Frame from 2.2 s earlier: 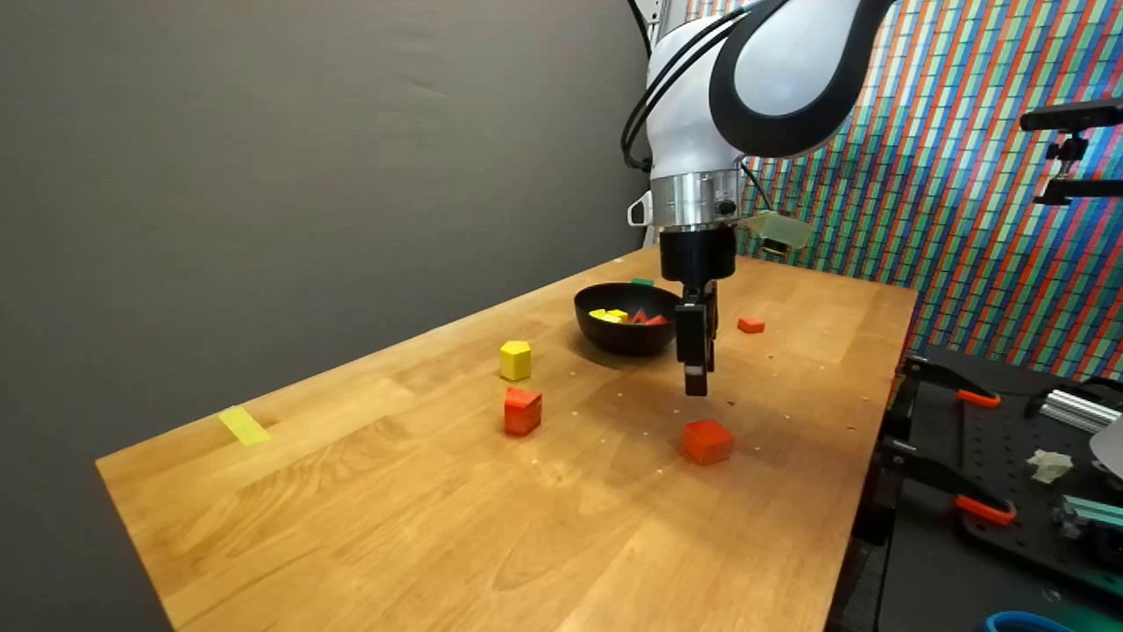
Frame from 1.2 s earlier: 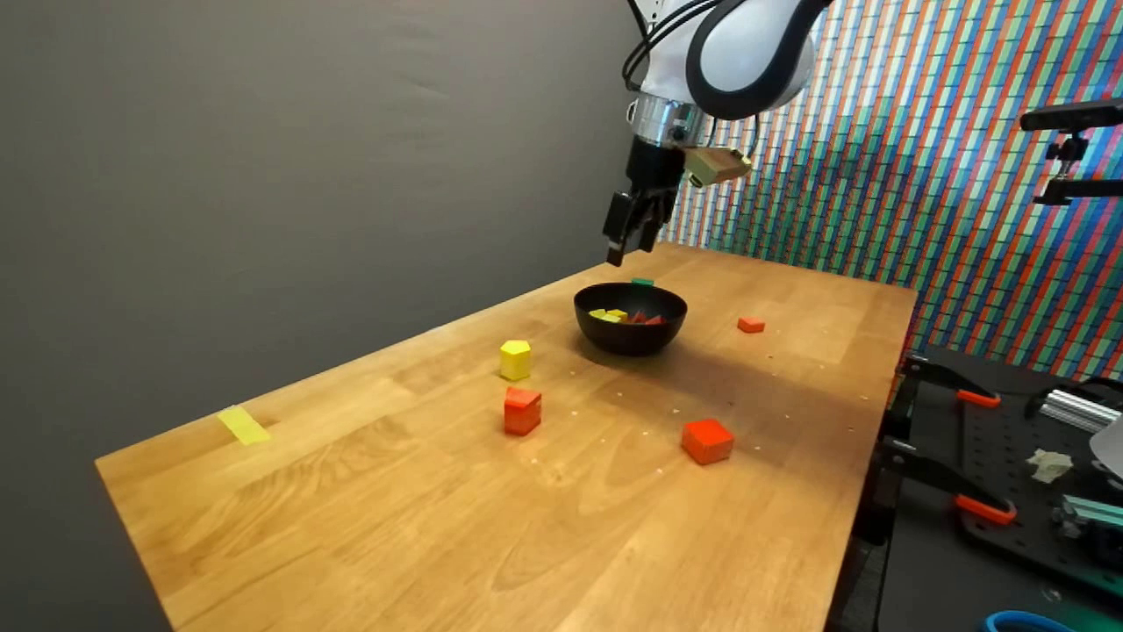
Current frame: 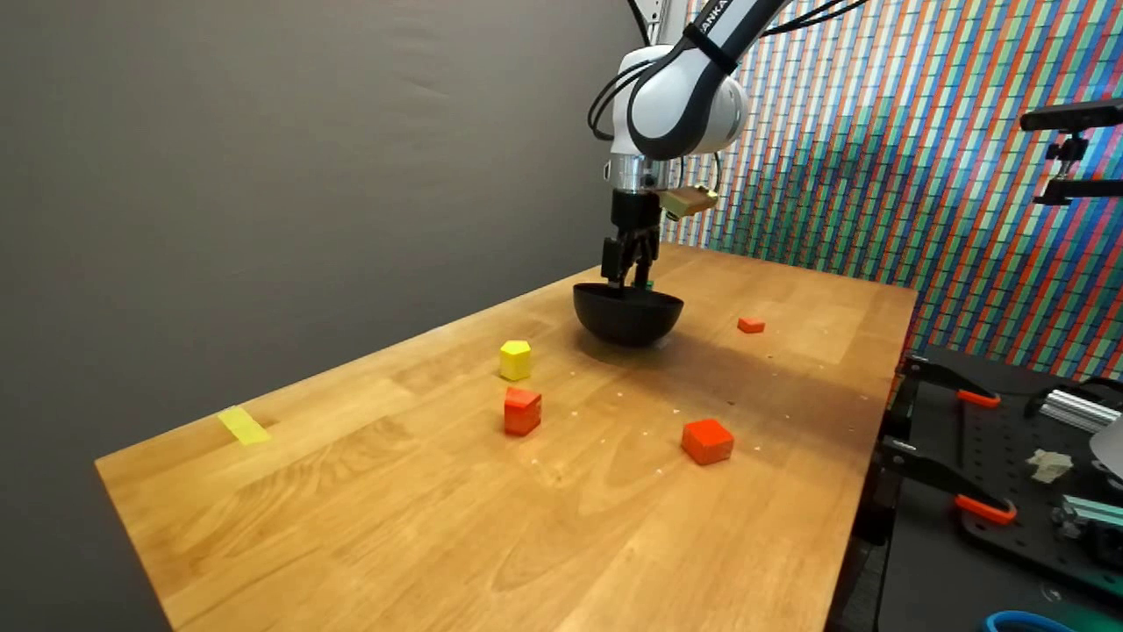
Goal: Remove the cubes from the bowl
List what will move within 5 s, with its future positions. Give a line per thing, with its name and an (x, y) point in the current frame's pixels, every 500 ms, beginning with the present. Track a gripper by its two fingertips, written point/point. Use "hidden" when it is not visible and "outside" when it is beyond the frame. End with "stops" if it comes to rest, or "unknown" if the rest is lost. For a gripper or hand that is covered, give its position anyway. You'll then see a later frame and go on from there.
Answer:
gripper: (639, 289)/(617, 303) (641, 293)/(624, 307) (630, 283)/(616, 300) (621, 275)/(608, 294) (612, 274)/(601, 295) (624, 293)/(614, 311) (642, 316)/(634, 332) (642, 324)/(635, 337) (631, 319)/(624, 331) (616, 298)/(607, 310) (620, 301)/(611, 313)

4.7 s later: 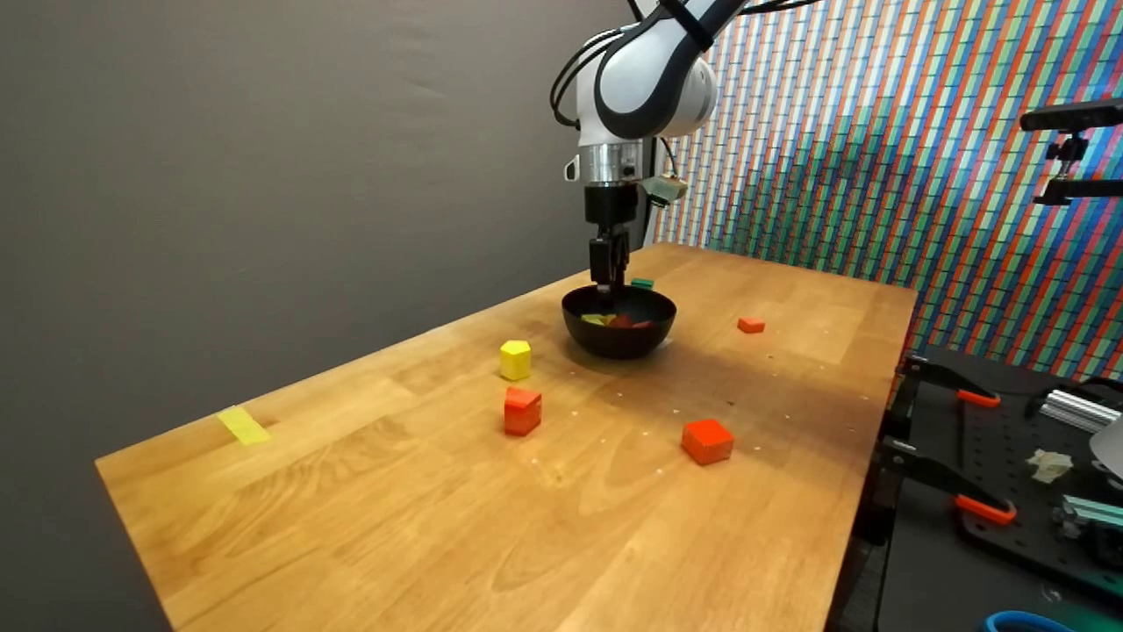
gripper: (617, 296)/(608, 308) (624, 310)/(616, 320) (625, 314)/(615, 323) (626, 315)/(616, 324) (626, 318)/(616, 328) (624, 323)/(620, 327) (619, 318)/(618, 319) (620, 316)/(612, 324) (612, 314)/(597, 327) (602, 320)/(584, 332) (596, 329)/(581, 340)

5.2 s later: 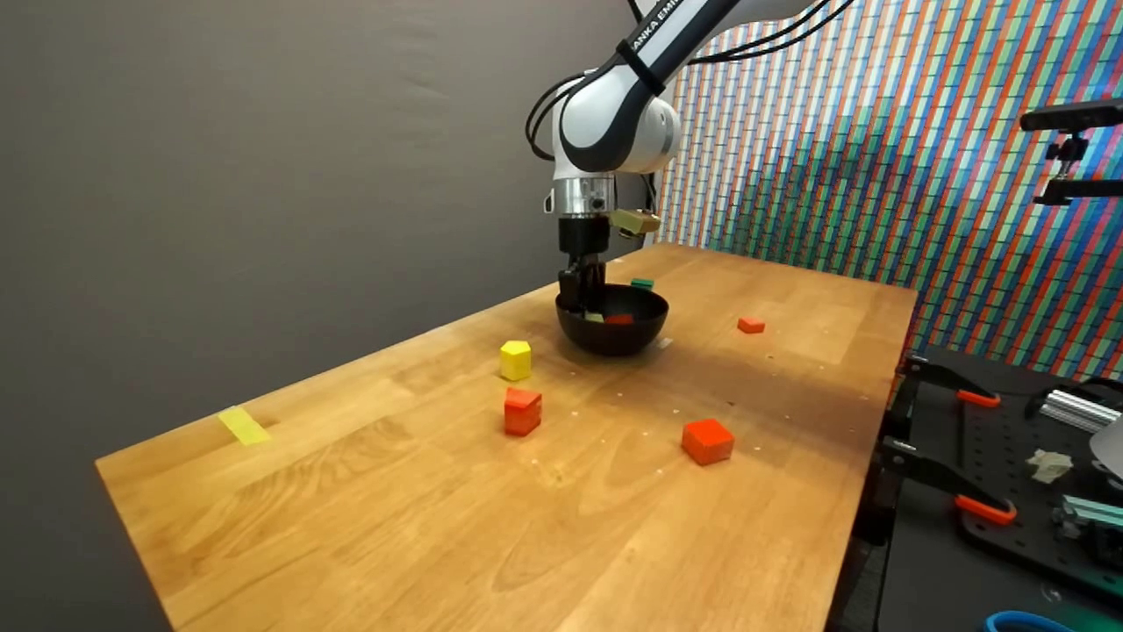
yellow rectangular block: hidden (542, 309) (513, 314) (482, 319) (472, 321) stops
pale yellow cube: (591, 320) (593, 283) (654, 298) (720, 317) (718, 353) stops
gripper: (590, 328)/(580, 336) (587, 279)/(580, 283) (649, 265)/(643, 267) (733, 315)/(726, 315) (735, 325)/(725, 328) (705, 285)/(686, 291) (666, 282)/(637, 287) (661, 292)/(630, 298) (639, 301)/(600, 310) (639, 315)/(596, 325) (631, 326)/(602, 332)

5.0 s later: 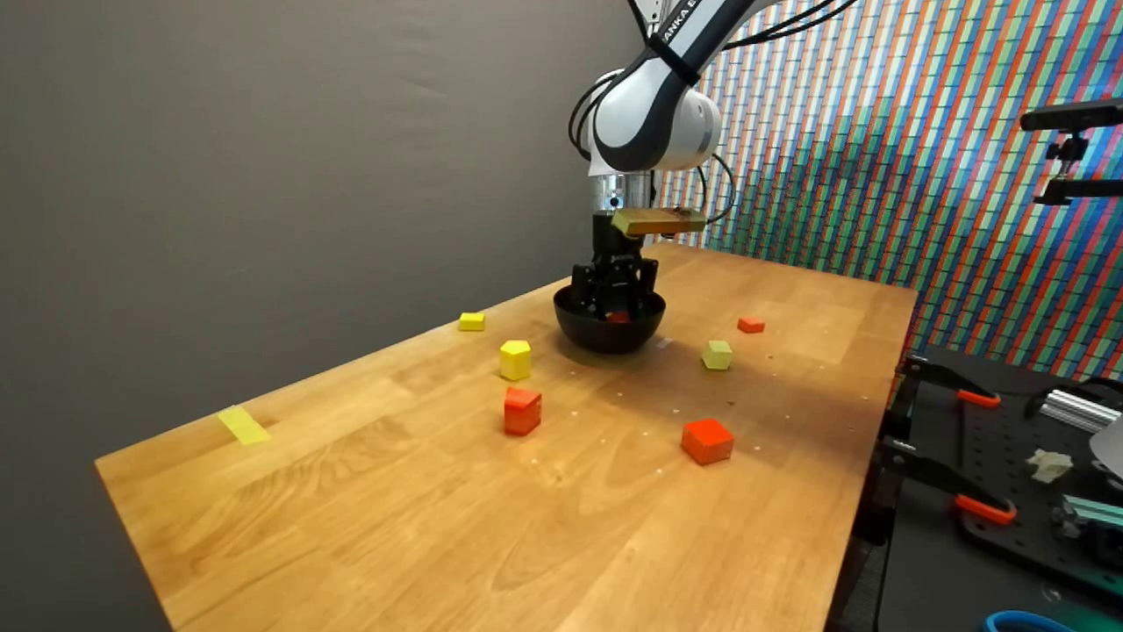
red triangular block: (616, 321) (613, 318) (637, 269) (712, 288) (739, 325) stops
gripper: (631, 326)/(602, 332) (627, 325)/(604, 329) (645, 270)/(623, 270) (731, 290)/(708, 292) (754, 311)/(724, 318) (718, 254)/(680, 259) (634, 257)/(603, 260) (603, 300)/(576, 306) (602, 321)/(579, 328) (603, 324)/(590, 330) (603, 324)/(595, 331)

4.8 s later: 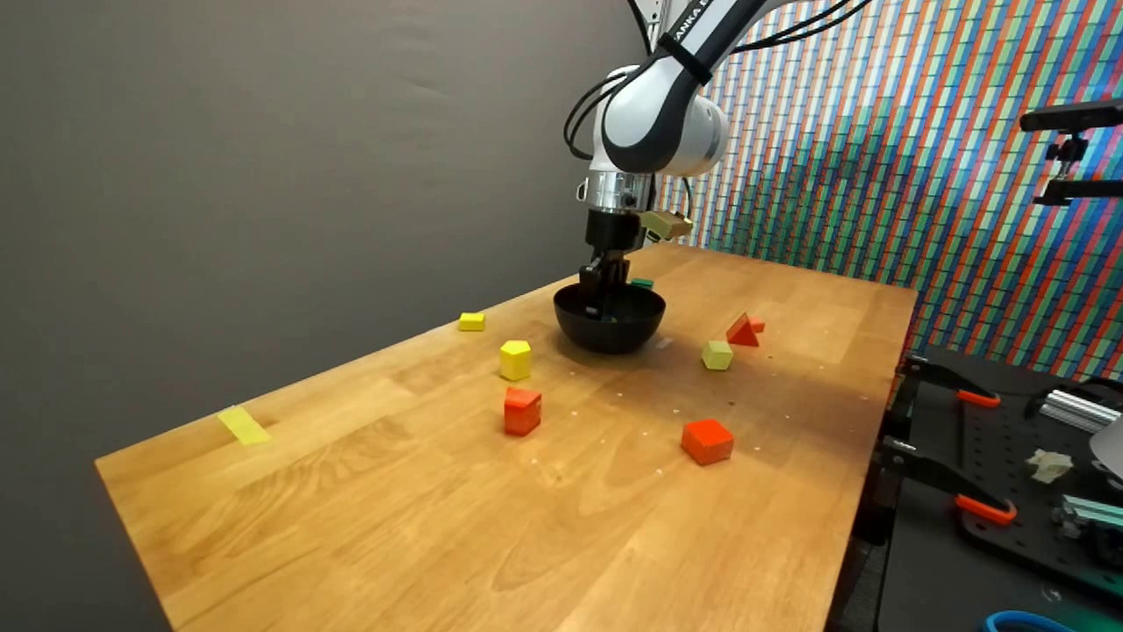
teal cube: hidden hidden (613, 270) (647, 309) (683, 371) (688, 403) stops
small yellow block: (607, 321) (607, 321) (607, 321) (607, 321) (607, 321) (607, 321) (607, 321) (607, 321) (607, 321) (606, 321) (616, 297)
gripper: (603, 325)/(594, 330) (600, 313)/(593, 321) (613, 252)/(609, 259) (644, 300)/(648, 310) (675, 355)/(686, 368) (652, 314)/(668, 338) (640, 245)/(633, 266) (624, 273)/(602, 290) (622, 306)/(594, 325) (617, 324)/(595, 340) (606, 318)/(596, 325)

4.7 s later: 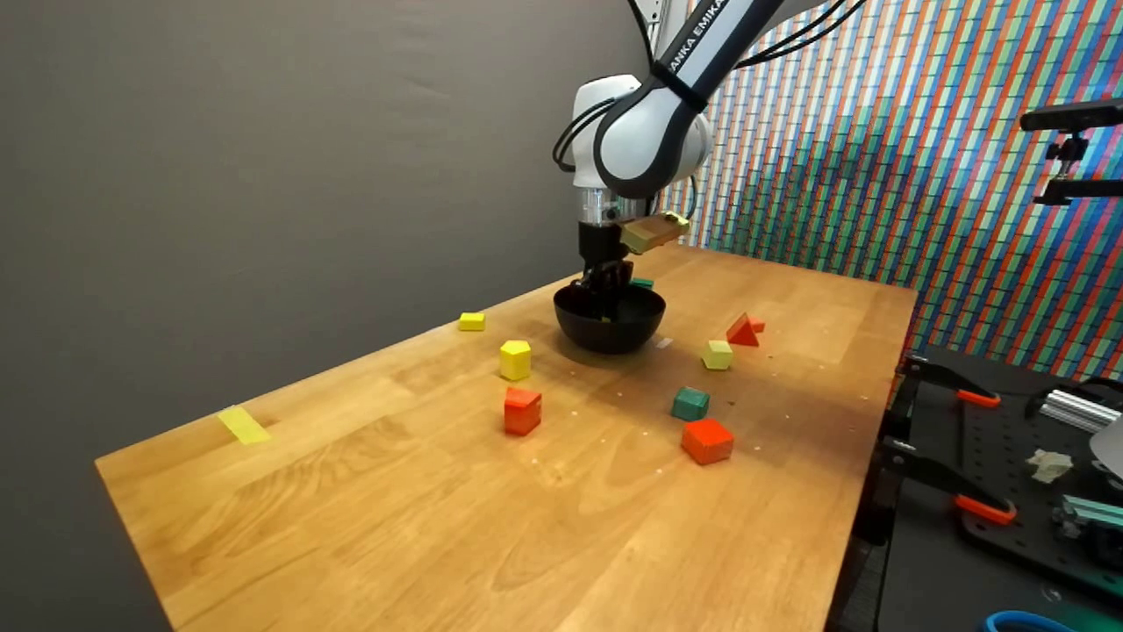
small yellow block: (605, 321) (625, 275) (642, 272) (657, 291) (672, 310) stops
gripper: (611, 326)/(596, 336) (616, 286)/(606, 292) (691, 251)/(679, 254) (708, 290)/(694, 292) (675, 251)/(644, 258) (565, 231)/(542, 245) (523, 285)/(516, 306) (490, 290)/(487, 311) (475, 316)/(473, 331) stops

